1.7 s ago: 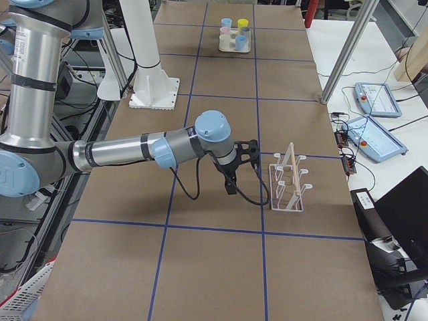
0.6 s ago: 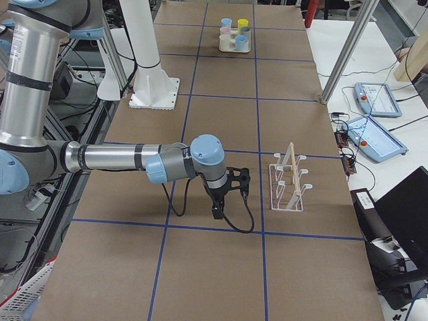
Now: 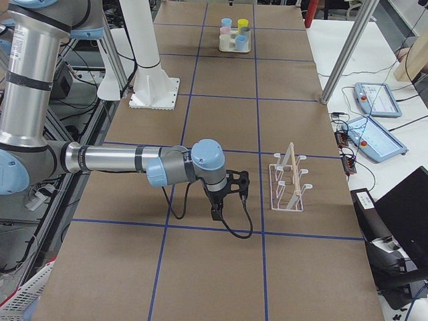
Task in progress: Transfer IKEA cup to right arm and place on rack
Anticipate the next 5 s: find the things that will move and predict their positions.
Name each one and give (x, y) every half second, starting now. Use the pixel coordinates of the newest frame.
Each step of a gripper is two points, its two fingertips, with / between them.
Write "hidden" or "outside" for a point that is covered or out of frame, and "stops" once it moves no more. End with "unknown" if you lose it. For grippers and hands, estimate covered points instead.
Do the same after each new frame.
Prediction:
light blue cup: (226, 24) (226, 24) (226, 24) (226, 24) (227, 22) (233, 16) (240, 17) (246, 23) (251, 30) (247, 31) (244, 27)
robot's left gripper: (231, 3)/(230, 7) (231, 10)/(229, 16) (228, 16)/(226, 21) (226, 21)/(224, 24) (225, 22)/(225, 22) (231, 12)/(231, 12) (241, 7)/(241, 7) (249, 12)/(249, 12) (248, 27)/(248, 27) (242, 30)/(242, 30) (239, 26)/(240, 26)
robot's right gripper: (222, 193)/(220, 216) (221, 189)/(220, 212) (221, 185)/(221, 207) (222, 183)/(222, 205) (226, 177)/(227, 199) (239, 150)/(240, 170) (246, 113)/(246, 132) (242, 88)/(247, 104) (231, 68)/(238, 82) (218, 45)/(224, 61) (211, 30)/(216, 48)

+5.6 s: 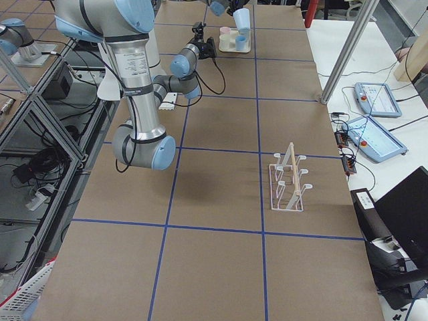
light blue cup: (242, 20) (239, 16) (235, 14) (229, 14) (222, 13) (219, 14) (217, 14) (215, 15) (220, 19) (225, 24) (231, 31)
robot's left gripper: (237, 22)/(237, 22) (234, 18)/(234, 18) (228, 19)/(228, 18) (221, 17)/(221, 17) (215, 17)/(215, 17) (212, 18)/(212, 18) (210, 19)/(210, 18) (209, 19)/(210, 18) (208, 19)/(212, 16) (217, 17)/(229, 4) (231, 14)/(239, 2)
robot's right gripper: (205, 25)/(209, 43) (207, 22)/(209, 40) (213, 17)/(214, 36) (215, 13)/(216, 33) (215, 13)/(217, 32) (216, 12)/(217, 31) (217, 12)/(219, 30) (218, 12)/(219, 28) (218, 13)/(219, 26) (222, 15)/(223, 28) (233, 27)/(234, 41)

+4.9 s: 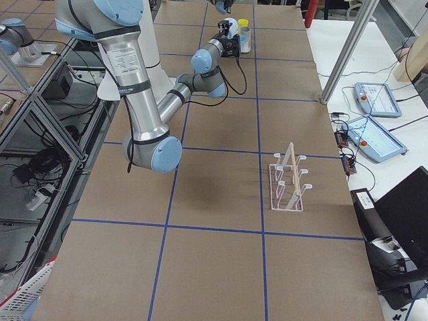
light blue cup: (229, 28) (240, 44) (248, 73) (256, 105) (264, 137) (268, 148) (271, 153) (274, 158) (275, 161) stops
robot's left gripper: (229, 14)/(238, 0) (238, 17)/(243, 8) (245, 15)/(248, 10) (251, 9)/(251, 10) (251, 6)/(250, 9) (250, 6)/(249, 9) (250, 6)/(249, 9) (249, 6)/(248, 9) (249, 6)/(248, 9) (246, 4)/(245, 7) (245, 3)/(242, 5)
robot's right gripper: (231, 25)/(232, 39) (248, 45)/(249, 59) (269, 72)/(272, 86) (276, 102)/(281, 115) (269, 129)/(275, 141) (270, 142)/(275, 153) (276, 141)/(281, 153) (278, 149)/(284, 160) (278, 146)/(285, 160) (280, 135)/(289, 151) (281, 124)/(291, 140)

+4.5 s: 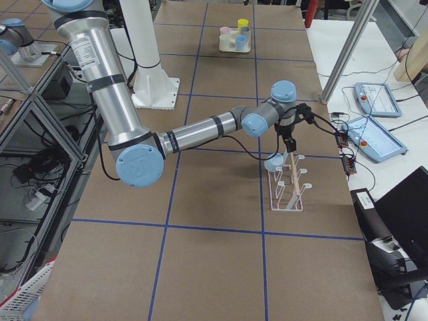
pink cup: (225, 33) (225, 33) (225, 33) (225, 33) (225, 33) (225, 33) (225, 33) (225, 31) (227, 26) (228, 21) (235, 14)
robot's left gripper: (247, 5)/(245, 7) (245, 3)/(242, 5) (244, 3)/(242, 6) (242, 4)/(240, 7) (235, 5)/(234, 10) (230, 12)/(229, 18) (226, 22)/(225, 27) (224, 28)/(223, 32) (222, 32)/(222, 32) (226, 22)/(226, 22) (231, 12)/(231, 12)
robot's right gripper: (280, 136)/(289, 151) (281, 124)/(291, 140) (273, 109)/(282, 125) (267, 101)/(275, 118) (264, 106)/(270, 124) (266, 119)/(270, 138) (266, 128)/(270, 147) (265, 131)/(269, 150) (265, 131)/(269, 150) (265, 129)/(269, 148) (264, 115)/(267, 134)

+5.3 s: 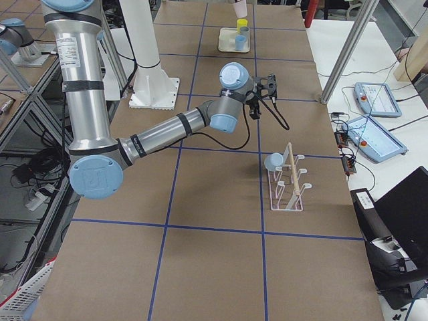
pink cup: (240, 9) (233, 13) (227, 17) (223, 18) (221, 14) (220, 11) (219, 10) stops
robot's left gripper: (237, 9)/(237, 9) (237, 13)/(237, 13) (224, 25)/(224, 25) (218, 23)/(218, 23) (217, 19)/(217, 19) (216, 18)/(216, 18) (213, 16)/(214, 16) stops
robot's right gripper: (258, 94)/(260, 114) (244, 69)/(247, 90) (237, 42)/(239, 64) (230, 23)/(232, 45) (231, 15)/(230, 37) (226, 10)/(226, 32) (223, 7)/(223, 28) (220, 4)/(220, 25) stops

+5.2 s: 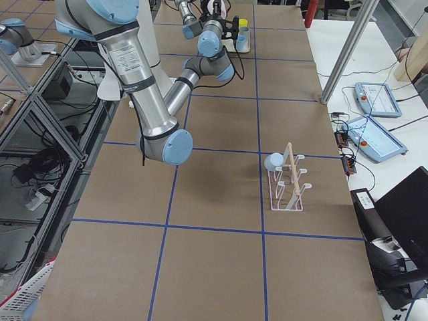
pink cup: (216, 9) (220, 9) (231, 19) (253, 50) (260, 83) (267, 116) (270, 142) (265, 158) (271, 161) (273, 164) (275, 167)
robot's left gripper: (211, 16)/(212, 15) (212, 18)/(215, 14) (222, 19)/(233, 3) (230, 26)/(237, 11) (242, 21)/(246, 11) (254, 8)/(256, 3) outside outside outside stops
robot's right gripper: (219, 3)/(219, 21) (219, 4)/(219, 19) (232, 9)/(231, 25) (255, 46)/(255, 62) (269, 90)/(272, 105) (274, 114)/(277, 130) (269, 134)/(274, 149) (265, 146)/(270, 161) (270, 150)/(275, 164) (274, 155)/(279, 168) (277, 158)/(282, 171)

